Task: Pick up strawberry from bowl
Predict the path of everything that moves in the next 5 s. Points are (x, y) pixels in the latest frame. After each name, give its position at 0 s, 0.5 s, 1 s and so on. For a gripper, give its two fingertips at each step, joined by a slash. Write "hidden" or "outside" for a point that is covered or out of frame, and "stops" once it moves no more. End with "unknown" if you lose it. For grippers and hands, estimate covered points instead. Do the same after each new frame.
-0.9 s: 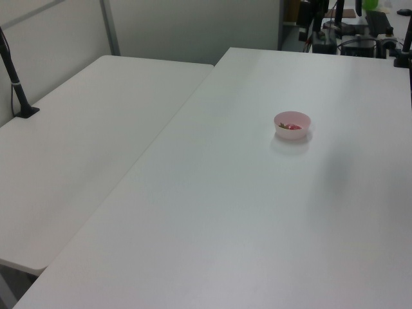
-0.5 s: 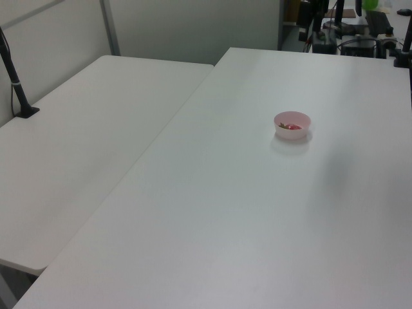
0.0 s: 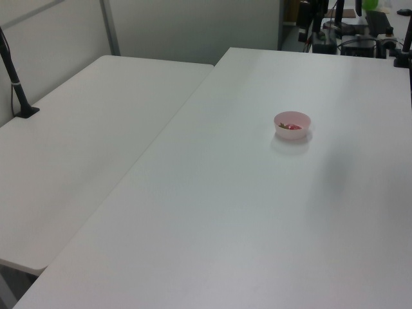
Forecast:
gripper: (315, 32)/(302, 41) (315, 32)/(302, 41) (313, 34)/(302, 44) (307, 51)/(301, 63) (291, 93)/(286, 107) (289, 110)/(287, 124) (290, 122)/(289, 134) (287, 130)/(287, 140) (285, 124)/(284, 133) (286, 122)/(285, 131) (293, 129)/(293, 136)

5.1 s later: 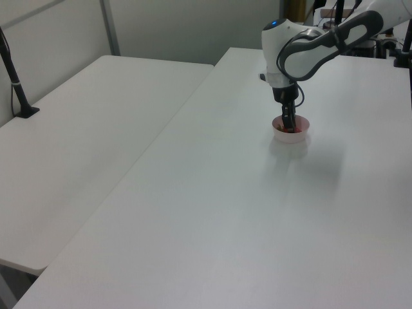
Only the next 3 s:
red strawberry: (289, 130) (288, 122) (293, 94) (317, 78) (318, 86) (315, 93) (312, 95)
gripper: (293, 129)/(292, 135) (290, 122)/(289, 128) (295, 93)/(293, 99) (319, 77)/(318, 82) (321, 85)/(320, 90) (322, 82)/(319, 92) (314, 56)/(305, 69)

